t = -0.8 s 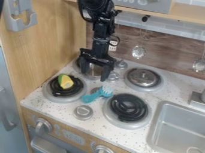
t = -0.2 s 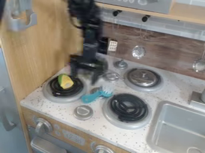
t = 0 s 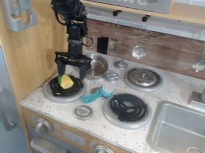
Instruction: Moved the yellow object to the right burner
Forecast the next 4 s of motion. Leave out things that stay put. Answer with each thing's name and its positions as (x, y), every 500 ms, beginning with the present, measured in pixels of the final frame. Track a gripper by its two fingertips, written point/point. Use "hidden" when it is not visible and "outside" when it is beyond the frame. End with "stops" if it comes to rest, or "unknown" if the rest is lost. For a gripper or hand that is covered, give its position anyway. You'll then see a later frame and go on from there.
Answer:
yellow and green toy corn: (65, 81) (65, 81) (65, 81) (65, 81) (65, 81) (93, 85) (112, 90) (117, 97) (123, 103)
black robot gripper: (61, 76)/(81, 80) (57, 76)/(77, 76) (54, 79)/(74, 77) (55, 87)/(74, 85) (58, 87)/(73, 86) (86, 89)/(102, 90) (105, 93)/(121, 96) (110, 100)/(127, 104) (115, 107)/(132, 112)

